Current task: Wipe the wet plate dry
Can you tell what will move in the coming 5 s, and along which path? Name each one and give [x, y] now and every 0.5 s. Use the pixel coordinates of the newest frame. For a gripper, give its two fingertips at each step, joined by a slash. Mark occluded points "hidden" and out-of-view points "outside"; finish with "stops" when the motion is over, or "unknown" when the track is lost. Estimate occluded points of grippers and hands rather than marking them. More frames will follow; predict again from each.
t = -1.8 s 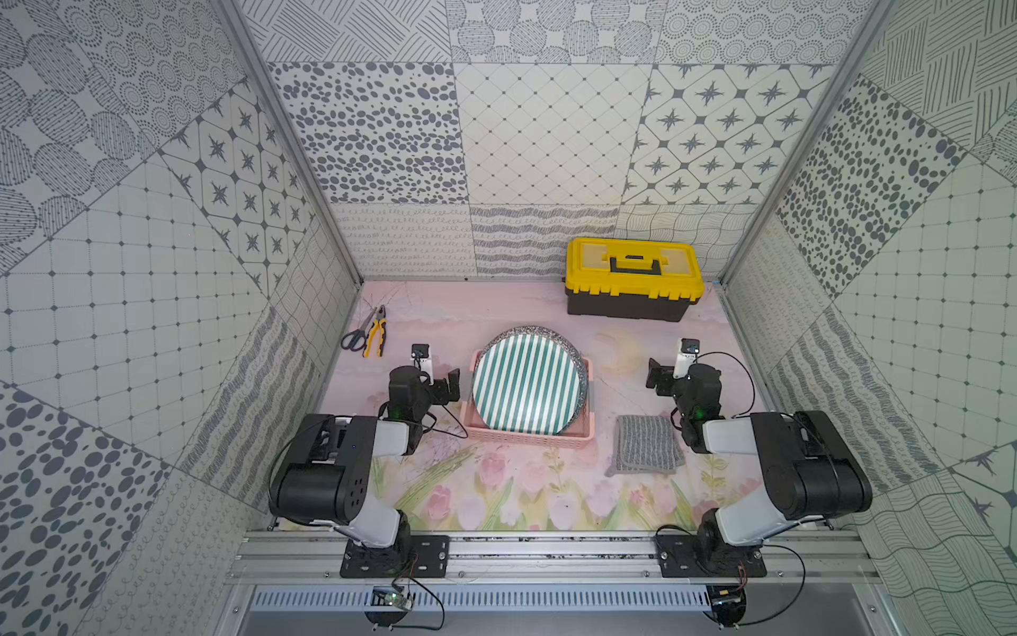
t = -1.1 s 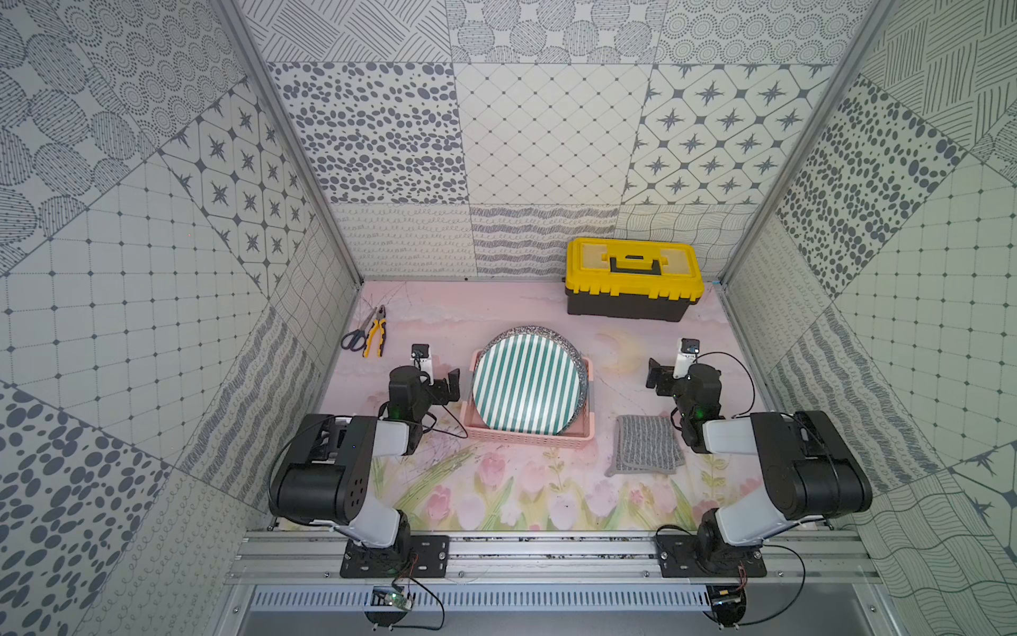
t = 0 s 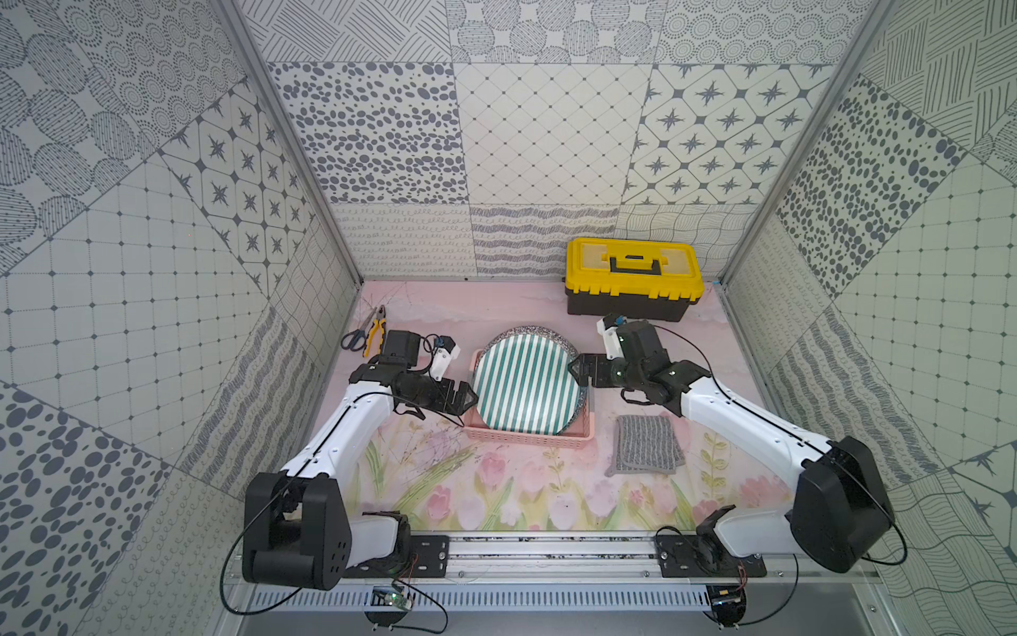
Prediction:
robot's left gripper: [442, 389]/[474, 398] [451, 405]/[480, 412] [453, 409]/[482, 415] [454, 410]/[483, 415] [457, 405]/[484, 410] [454, 377]/[476, 382] [465, 362]/[479, 366] [479, 363]/[483, 364] [485, 360]/[487, 361] [482, 350]/[483, 351] [487, 348]/[488, 349]
robot's right gripper: [568, 367]/[599, 368] [554, 382]/[583, 376] [549, 381]/[578, 374] [547, 379]/[573, 374] [541, 383]/[563, 379] [541, 383]/[563, 378] [542, 383]/[563, 378] [544, 383]/[564, 379] [543, 380]/[566, 376] [600, 348]/[628, 354] [641, 420]/[666, 434]

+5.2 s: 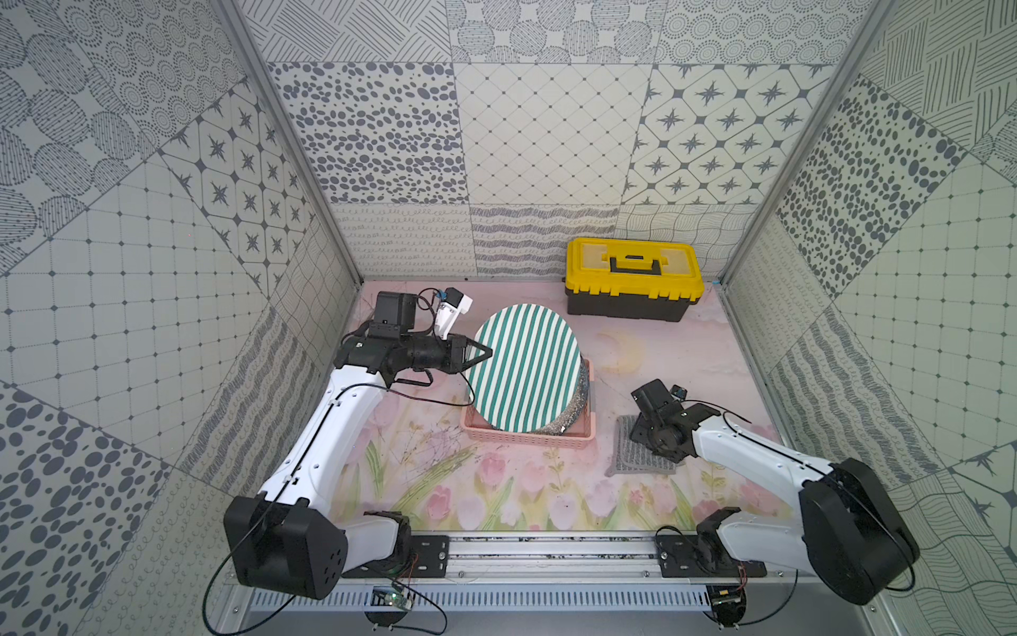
green and white striped plate: [524, 367] [526, 368] [528, 372] [530, 374] [530, 374] [529, 370] [528, 361] [528, 353] [529, 346] [531, 342] [529, 338]
grey cloth: [647, 444] [643, 429] [606, 364] [572, 337] [554, 337] [547, 340] [551, 346] [556, 352] [557, 357] [477, 375] [511, 389]
robot's left gripper: [488, 350]/[489, 350] [487, 350]/[489, 351] [490, 355]/[492, 356] [493, 358]/[495, 358] [493, 359]/[495, 359] [492, 349]/[493, 350] [492, 343]/[493, 343] [493, 337]/[494, 337] [492, 331]/[493, 331] [492, 327]/[494, 327] [492, 323]/[493, 323]
robot's right gripper: [639, 432]/[665, 445] [647, 431]/[650, 432] [627, 349]/[629, 349] [537, 324]/[540, 324] [494, 339]/[497, 338] [575, 337]/[577, 337] [514, 348]/[517, 347] [543, 345]/[546, 345] [556, 354]/[559, 353] [474, 366]/[476, 365] [521, 380]/[524, 379]

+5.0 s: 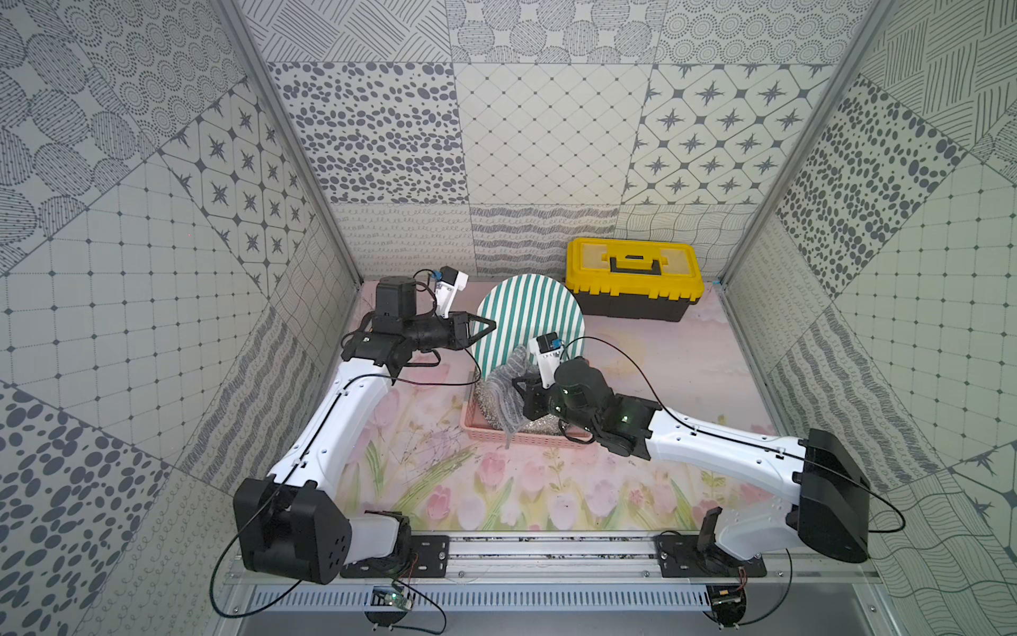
green and white striped plate: [529, 337] [531, 345] [534, 371] [537, 387] [538, 387] [535, 383] [532, 384] [529, 385] [525, 380] [519, 367] [515, 358]
grey cloth: [505, 391] [592, 357] [609, 301] [561, 286] [512, 305] [514, 309] [529, 312] [553, 317] [571, 326] [580, 336] [581, 351]
robot's left gripper: [492, 324]/[493, 324] [492, 320]/[494, 321] [497, 350]/[499, 352] [508, 368]/[509, 370] [510, 362]/[511, 364] [508, 357]/[509, 359] [507, 356]/[508, 358] [507, 353]/[508, 354] [502, 345]/[503, 346] [493, 332]/[494, 333] [489, 324]/[490, 325]
robot's right gripper: [515, 380]/[518, 379] [599, 359]/[602, 359] [628, 278]/[630, 278] [541, 280]/[544, 279] [511, 308]/[513, 307] [510, 316]/[512, 314] [530, 315]/[532, 314] [555, 319]/[557, 319] [568, 327]/[570, 326] [573, 334]/[575, 333] [573, 349]/[575, 348]

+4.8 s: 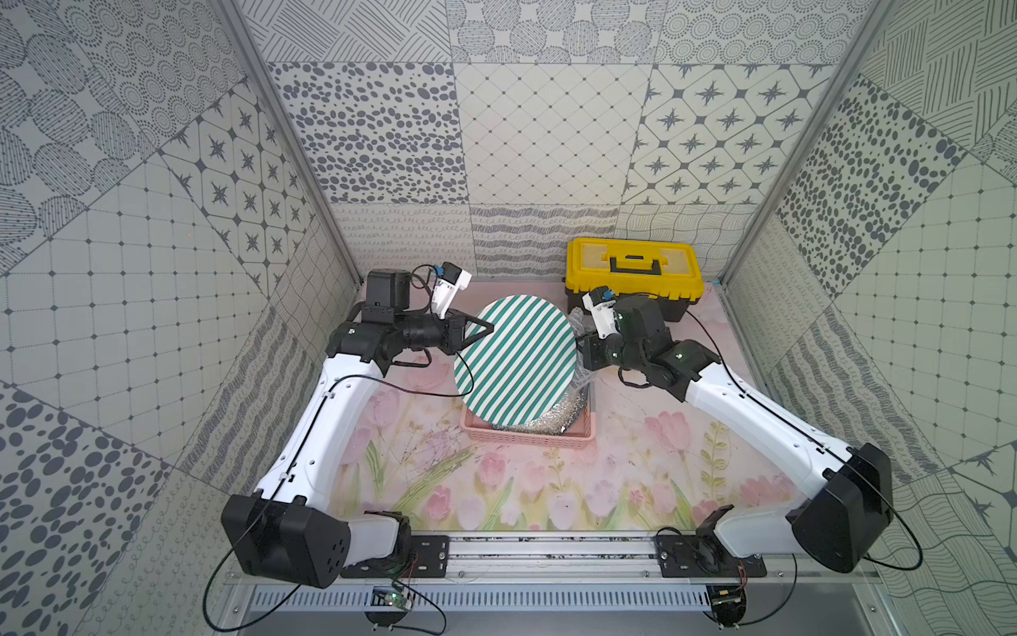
green and white striped plate: [515, 359] [515, 356] [514, 351] [513, 346] [513, 340] [513, 334] [512, 331] [514, 326] [520, 315] [523, 315] [524, 323]
grey cloth: [582, 345] [580, 359] [576, 374] [572, 388] [562, 401] [541, 412] [518, 413] [502, 408] [488, 394] [475, 385] [475, 375]
robot's left gripper: [489, 326]/[491, 327] [488, 321]/[489, 321] [487, 314]/[488, 314] [485, 312]/[486, 312] [482, 306]/[484, 306] [481, 304]/[482, 304] [480, 302]/[481, 302] [479, 298]/[480, 298] [480, 303]/[481, 303] [481, 308]/[482, 308] [482, 314]/[483, 314]
robot's right gripper: [573, 343]/[575, 342] [573, 353]/[575, 353] [571, 363]/[573, 362] [569, 369]/[571, 368] [557, 384]/[559, 383] [537, 400]/[539, 398] [521, 402]/[523, 400] [506, 393]/[508, 391] [493, 375]/[495, 374] [480, 361]/[483, 359] [475, 355]/[477, 353]

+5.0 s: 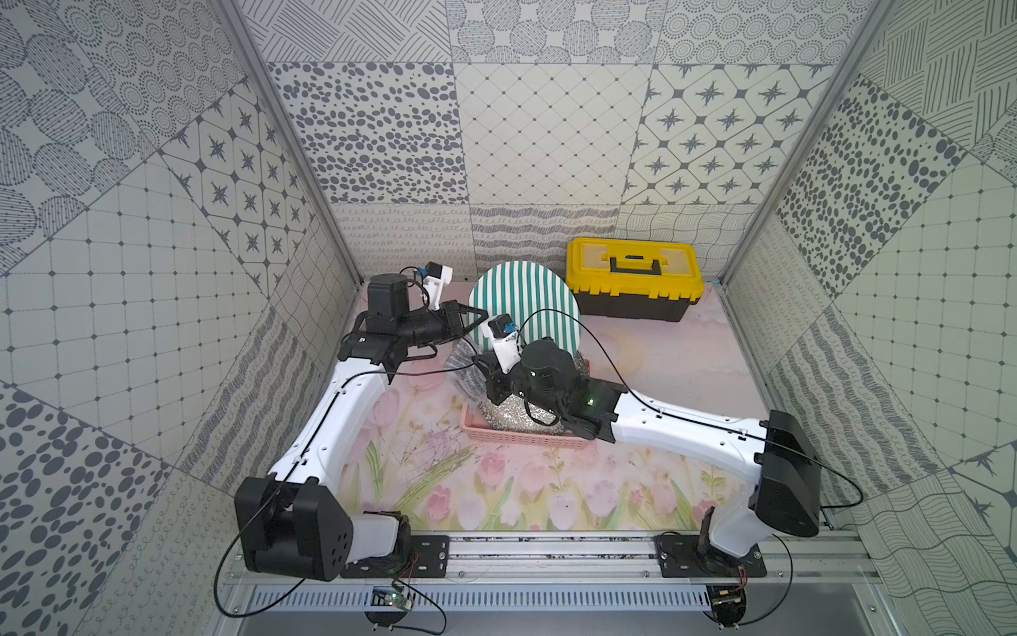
green and white striped plate: [524, 323] [521, 329] [528, 330] [525, 332] [521, 334] [526, 339] [540, 352] [584, 354] [655, 362] [688, 377] [686, 372]
grey cloth: [475, 375] [575, 334] [614, 416] [627, 447] stops
robot's left gripper: [482, 314]/[483, 314] [482, 318]/[484, 317] [487, 316]/[488, 316] [485, 324]/[487, 324] [473, 319]/[474, 319] [481, 326]/[482, 325] [498, 338]/[499, 338] [493, 332]/[507, 332] [475, 328]/[496, 331] [471, 336]/[493, 337] [471, 335]/[493, 335]
robot's right gripper: [474, 355]/[477, 353] [583, 327]/[586, 327] [636, 417]/[639, 417] [620, 433]/[652, 442] [625, 399]/[659, 409] [603, 350]/[621, 356] [585, 344]/[588, 345] [621, 336]/[622, 337] [699, 373]/[700, 375] [720, 392]/[720, 395] [714, 389]/[715, 399]

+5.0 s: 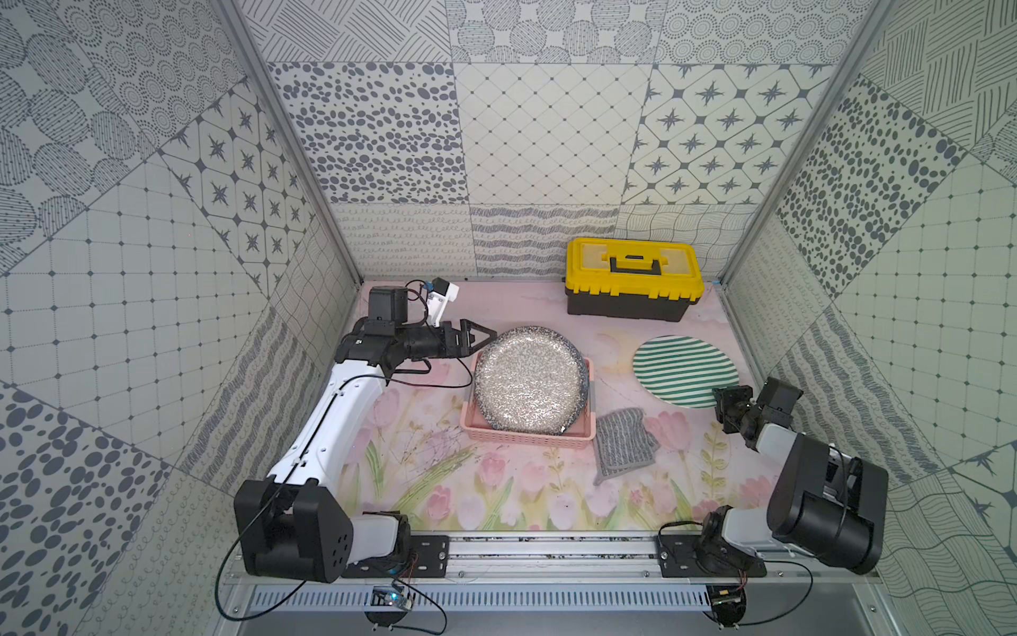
robot's left gripper: [471, 335]/[493, 335] [472, 334]/[493, 334] [463, 330]/[489, 330] [456, 356]/[480, 363] [456, 407]/[476, 418] stops
robot's right gripper: [714, 389]/[715, 399] [712, 378]/[717, 410] [703, 366]/[721, 400] [573, 351]/[601, 353] [572, 351]/[597, 352] [574, 355]/[597, 354] [567, 367]/[588, 365] [559, 370]/[578, 367] [553, 366]/[567, 364] [549, 368]/[557, 368] [553, 369]/[556, 368]

